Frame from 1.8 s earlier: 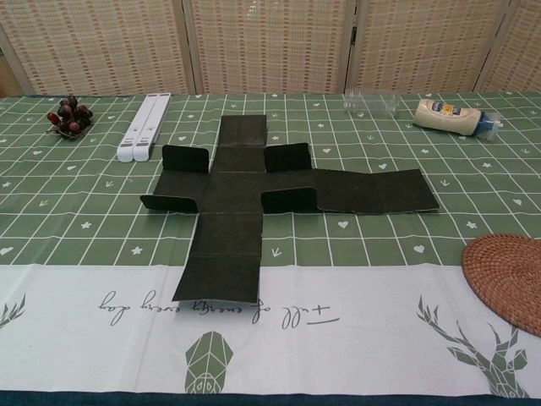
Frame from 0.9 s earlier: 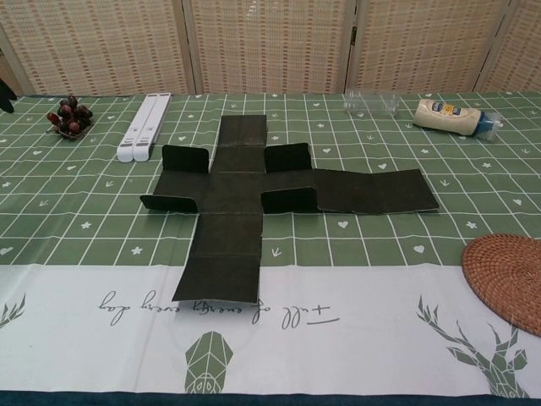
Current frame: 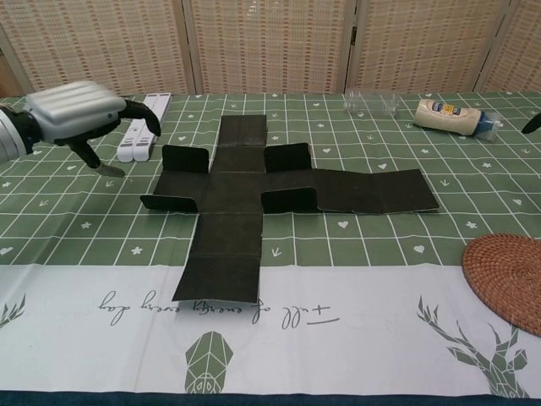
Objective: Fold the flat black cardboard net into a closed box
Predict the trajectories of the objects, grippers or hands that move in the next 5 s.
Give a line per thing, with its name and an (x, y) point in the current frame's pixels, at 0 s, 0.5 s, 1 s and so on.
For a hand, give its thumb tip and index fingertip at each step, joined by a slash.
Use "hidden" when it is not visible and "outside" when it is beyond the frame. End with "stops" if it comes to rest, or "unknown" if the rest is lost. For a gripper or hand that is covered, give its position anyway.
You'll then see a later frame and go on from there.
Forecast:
black cardboard box net: (264, 200) (264, 200) (264, 200) (265, 200) (269, 200) (271, 199) (272, 197) (274, 195) (279, 193) (275, 192) (267, 194)
left robot hand: (123, 174)/(158, 135) (149, 187)/(189, 145) (153, 190)/(193, 149) (157, 193)/(196, 152) (160, 194)/(200, 152) (163, 193)/(203, 151) (166, 193)/(205, 151) (173, 191)/(210, 145) (186, 189)/(220, 138) (198, 184)/(231, 131) (209, 180)/(242, 125)
right robot hand: (539, 188)/(522, 132) (539, 198)/(500, 140) (523, 205)/(482, 150) (500, 212)/(461, 159) (463, 215)/(433, 163) (443, 211)/(422, 161) (421, 211)/(406, 162) (402, 202)/(388, 151) (382, 194)/(369, 142) (362, 194)/(349, 142) (343, 198)/(330, 147)

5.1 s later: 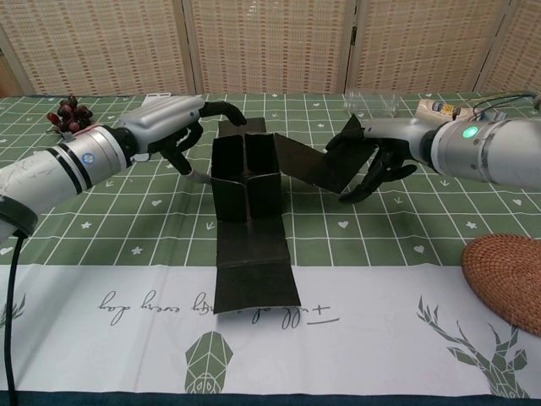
black cardboard box net: (265, 195) (264, 199) (259, 201) (250, 202) (237, 201) (238, 197) (242, 204) stops
left robot hand: (211, 180)/(243, 124) (212, 178)/(248, 123) (210, 176)/(248, 120) (209, 176)/(247, 117) (187, 170)/(221, 110) (161, 165)/(191, 96) (132, 148)/(154, 72) (97, 137)/(115, 58) (85, 147)/(105, 67) (73, 154)/(96, 73) (64, 157)/(87, 76)
right robot hand: (340, 200)/(326, 149) (319, 212)/(302, 162) (303, 219)/(286, 167) (292, 222)/(276, 167) (325, 220)/(303, 162) (368, 218)/(342, 149) (426, 201)/(391, 129) (461, 172)/(423, 97) (427, 190)/(386, 118) (380, 209)/(337, 145) (341, 221)/(314, 157)

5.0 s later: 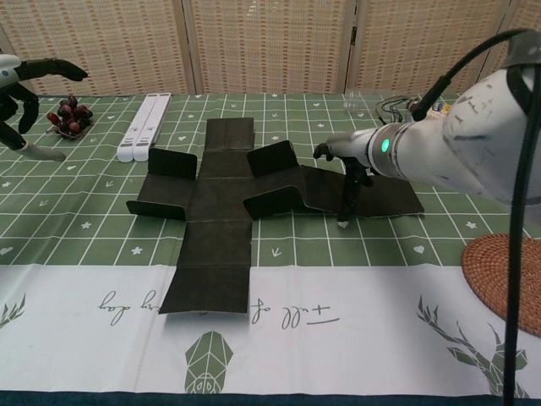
black cardboard box net: (245, 206) (245, 206) (243, 208) (245, 219) (249, 230) (252, 230) (248, 233) (254, 233) (260, 233) (264, 233) (265, 233)
left robot hand: (64, 157)/(87, 76) (60, 156)/(81, 73) (58, 154)/(79, 72) (57, 167)/(84, 102) (82, 207)/(128, 138) (118, 221)/(164, 146) (135, 225)/(179, 150) (158, 224)/(192, 141) (179, 230)/(204, 143) (193, 245)/(214, 160) (200, 255)/(218, 172)
right robot hand: (341, 221)/(314, 157) (329, 226)/(304, 164) (326, 218)/(300, 163) (327, 215)/(294, 163) (336, 221)/(295, 168) (337, 222)/(298, 168) (330, 226)/(294, 170) (325, 216)/(280, 163) (321, 207)/(264, 158) (316, 200)/(246, 160) (307, 200)/(230, 165)

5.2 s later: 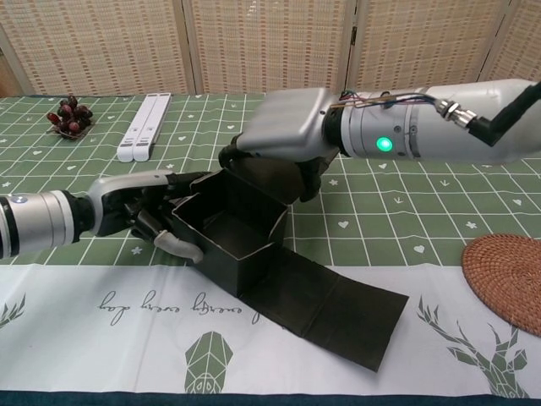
black cardboard box net: (265, 233) (264, 233) (262, 233) (259, 227) (252, 212) (237, 202) (208, 164) (172, 108) (148, 52) (164, 47) (178, 90)
left robot hand: (201, 258)/(218, 176) (207, 259)/(211, 183) (210, 260)/(209, 187) (207, 249)/(205, 182) (196, 224)/(196, 169) (185, 207)/(183, 162) (158, 162)/(158, 131) (122, 98)/(130, 82) (100, 35)/(112, 26) (113, 28)/(125, 21) (144, 86)/(148, 63)
right robot hand: (303, 200)/(223, 167) (296, 197)/(214, 166) (292, 197)/(205, 163) (286, 195)/(194, 144) (281, 182)/(189, 109) (286, 173)/(202, 86) (328, 163)/(264, 69) (388, 161)/(349, 74) (402, 182)/(373, 123) (334, 211)/(302, 153) (286, 202)/(251, 144)

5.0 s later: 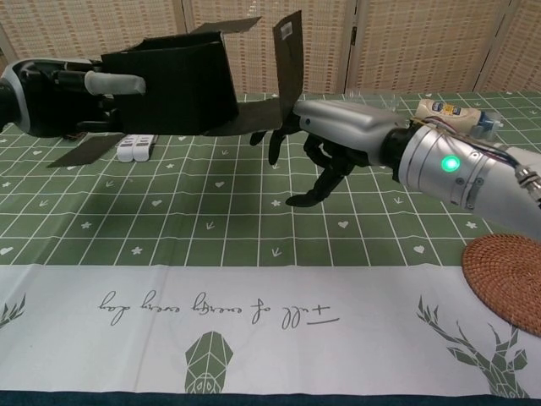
black cardboard box net: (178, 90) (192, 118) (193, 137) (191, 153) (190, 159) (190, 160) (192, 164) (188, 179) (183, 199) (183, 207) (184, 210)
left robot hand: (144, 86)/(148, 63) (158, 134)/(159, 94) (165, 160)/(165, 112) (172, 176)/(169, 129) (175, 185)/(171, 139) (174, 184)/(171, 140) (174, 184)/(173, 140) (173, 196)/(181, 140) (169, 221)/(181, 155) (166, 237)/(178, 167) (165, 241)/(178, 170)
right robot hand: (286, 202)/(251, 144) (289, 207)/(251, 151) (285, 199)/(248, 143) (258, 191)/(230, 127) (245, 188)/(220, 128) (247, 178)/(212, 107) (251, 171)/(198, 81) (239, 186)/(184, 106) (230, 204)/(168, 145) (230, 216)/(171, 168) (229, 221)/(173, 176)

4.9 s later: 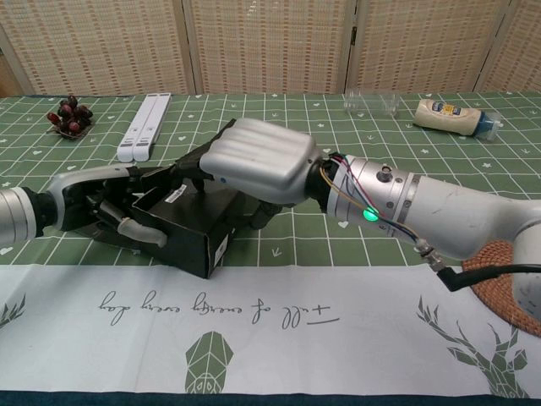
black cardboard box net: (183, 210) (186, 211) (197, 209) (208, 207) (212, 208) (210, 207) (199, 204) (186, 201) (180, 200) stops
left robot hand: (165, 241)/(178, 169) (166, 243)/(178, 171) (163, 239)/(176, 173) (163, 239)/(178, 174) (161, 228)/(187, 163) (145, 200)/(174, 146) (133, 196)/(163, 141) (124, 193)/(156, 136) (124, 191)/(157, 135) (115, 188)/(150, 131) (102, 183)/(138, 126)
right robot hand: (228, 221)/(172, 175) (230, 222)/(177, 180) (234, 230)/(191, 200) (242, 230)/(185, 205) (280, 218)/(196, 174) (339, 205)/(274, 151) (315, 208)/(264, 162) (287, 206)/(249, 154) (278, 228)/(257, 155) (251, 235)/(250, 167) (224, 234)/(230, 166)

